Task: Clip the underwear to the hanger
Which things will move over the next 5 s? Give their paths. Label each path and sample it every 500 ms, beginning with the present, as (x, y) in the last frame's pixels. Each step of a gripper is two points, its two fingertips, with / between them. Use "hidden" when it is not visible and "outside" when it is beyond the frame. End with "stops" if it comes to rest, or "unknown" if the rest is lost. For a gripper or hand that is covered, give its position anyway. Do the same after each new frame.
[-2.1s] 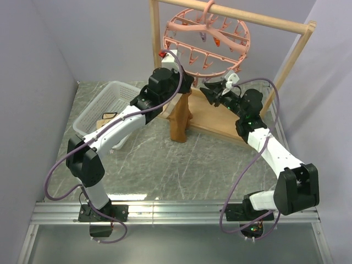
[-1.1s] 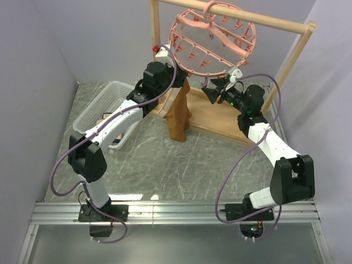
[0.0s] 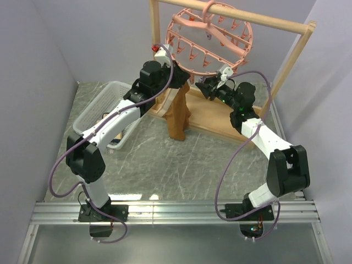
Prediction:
brown underwear: (176, 109) (174, 109) (173, 110) (173, 110) (171, 109) (170, 109) stops
pink round clip hanger: (209, 40) (203, 45) (202, 45) (202, 43) (204, 42) (209, 41) (208, 42) (207, 42) (207, 42) (202, 43) (205, 43)
robot's left gripper: (188, 75)/(190, 75) (197, 80)/(200, 80) (195, 81)/(198, 81) (195, 81)/(199, 81) (194, 81)/(194, 81) (192, 81)/(192, 81) (191, 81)/(191, 81) (193, 81)/(193, 81) (189, 83)/(195, 82) (192, 82)/(200, 80) (189, 82)/(198, 80)
robot's right gripper: (196, 82)/(199, 79) (194, 82)/(198, 79) (194, 84)/(198, 81) (194, 85)/(198, 82) (191, 89)/(198, 83) (192, 89)/(197, 81) (190, 89)/(195, 83) stops

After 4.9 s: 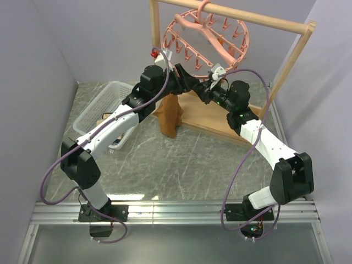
pink round clip hanger: (206, 43) (202, 43) (202, 42) (204, 43) (205, 43) (205, 43) (205, 43) (204, 42) (204, 41) (203, 38) (203, 36)
robot's left gripper: (189, 82)/(198, 80) (192, 81)/(201, 79) (193, 81)/(201, 79) (190, 82)/(200, 79) (189, 83)/(199, 81) (185, 85)/(195, 83) (188, 84)/(197, 81) (192, 83)/(199, 80) (192, 80)/(199, 78) (195, 77)/(196, 77) (191, 74)/(192, 74)
robot's right gripper: (192, 86)/(194, 85) (192, 86)/(194, 85) (193, 86)/(195, 85) (192, 87)/(194, 85) (192, 87)/(194, 85) (192, 87)/(194, 85) (193, 86)/(195, 85) (194, 86)/(196, 84) (194, 85)/(196, 84) (193, 87)/(197, 83) (186, 115)/(191, 109)

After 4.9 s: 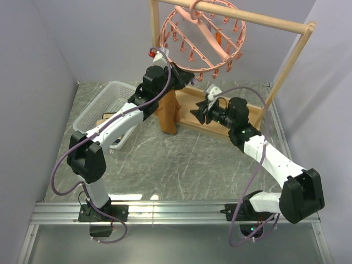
brown underwear: (168, 104) (167, 103) (167, 101) (167, 99) (167, 99) (167, 98) (168, 98) (176, 101) (182, 102) (188, 103) (190, 102)
robot's right gripper: (190, 111)/(195, 104) (174, 131)/(176, 124) (165, 131)/(167, 124) (161, 124)/(164, 115) (153, 119)/(157, 111) (149, 114)/(153, 107) (152, 111)/(152, 111) (167, 110)/(167, 110) (187, 109)/(187, 109) (199, 94)/(199, 94) (203, 94)/(203, 94)

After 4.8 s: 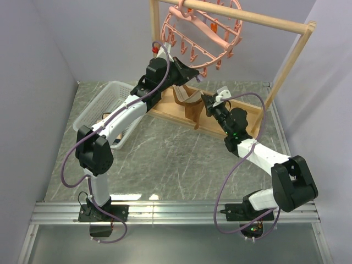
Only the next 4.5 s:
pink round clip hanger: (202, 31) (202, 31) (202, 31) (202, 31) (202, 31) (202, 31) (201, 36) (202, 38) (201, 41) (200, 44)
robot's left gripper: (197, 72)/(197, 72) (197, 73)/(197, 73) (197, 73)/(197, 73) (197, 73)/(197, 73) (198, 74)/(199, 73) (196, 76)/(203, 72) (180, 86)/(193, 81) (149, 103)/(166, 103) (126, 107)/(145, 110) (102, 118)/(122, 118)
robot's right gripper: (203, 94)/(203, 94) (204, 93)/(204, 93) (204, 87)/(204, 87) (203, 85)/(203, 85) (203, 83)/(203, 83) (202, 82)/(202, 82) (203, 81)/(203, 81) (215, 81)/(215, 81) (223, 100)/(239, 94) (232, 128)/(249, 122)

